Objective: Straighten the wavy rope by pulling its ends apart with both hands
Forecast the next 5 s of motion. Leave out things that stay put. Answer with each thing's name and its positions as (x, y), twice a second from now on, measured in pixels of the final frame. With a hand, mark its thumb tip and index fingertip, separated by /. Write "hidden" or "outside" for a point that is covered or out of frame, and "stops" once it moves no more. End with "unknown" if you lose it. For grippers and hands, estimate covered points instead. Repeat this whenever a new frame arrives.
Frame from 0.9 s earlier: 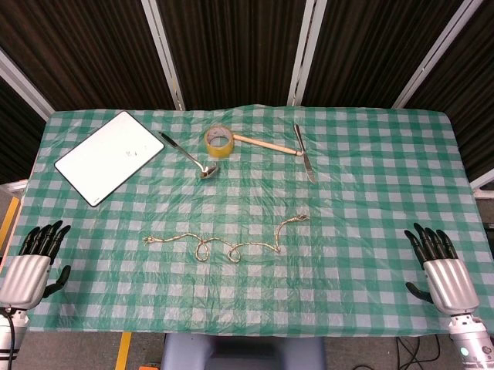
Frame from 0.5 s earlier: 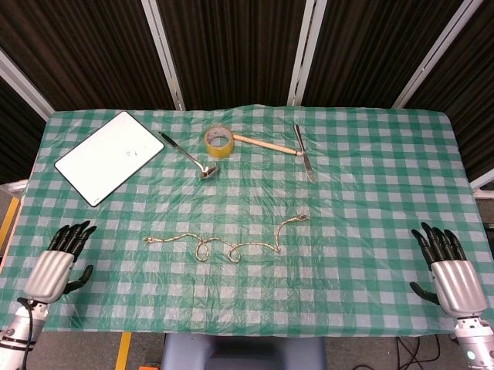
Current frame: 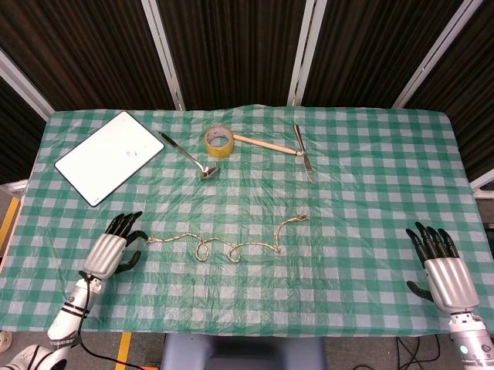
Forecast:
beige twisted rope: (229, 243) (229, 243) (229, 243) (229, 243) (229, 244) (229, 244) (227, 244) (226, 244) (226, 243) (228, 229) (245, 218)
left robot hand: (139, 251)/(147, 239) (149, 243)/(154, 236) (156, 243)/(159, 237) (155, 242)/(156, 239) (153, 244)/(154, 240) (150, 244)/(151, 240) (146, 243)/(147, 239) (146, 243)/(147, 239) (143, 240)/(144, 236) (119, 232)/(119, 228) (109, 230)/(110, 226)
right robot hand: (408, 282)/(407, 229) (407, 281)/(406, 228) (406, 282)/(405, 229) (405, 283)/(403, 230) (373, 264)/(360, 226) (323, 234)/(313, 216) (301, 223)/(296, 215) (300, 221)/(296, 216) (303, 221)/(301, 216) (341, 210)/(338, 205) (387, 213)/(386, 208)

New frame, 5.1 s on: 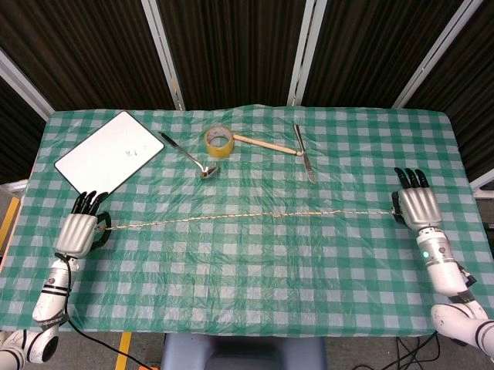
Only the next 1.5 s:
beige twisted rope: (249, 216) (258, 230) (260, 231) (262, 230)
left robot hand: (108, 230)/(109, 227) (118, 234)/(119, 230) (122, 235)/(125, 221) (122, 234)/(128, 204)
right robot hand: (396, 214)/(395, 210) (402, 225)/(401, 221) (399, 234)/(398, 229) (401, 238)/(400, 234)

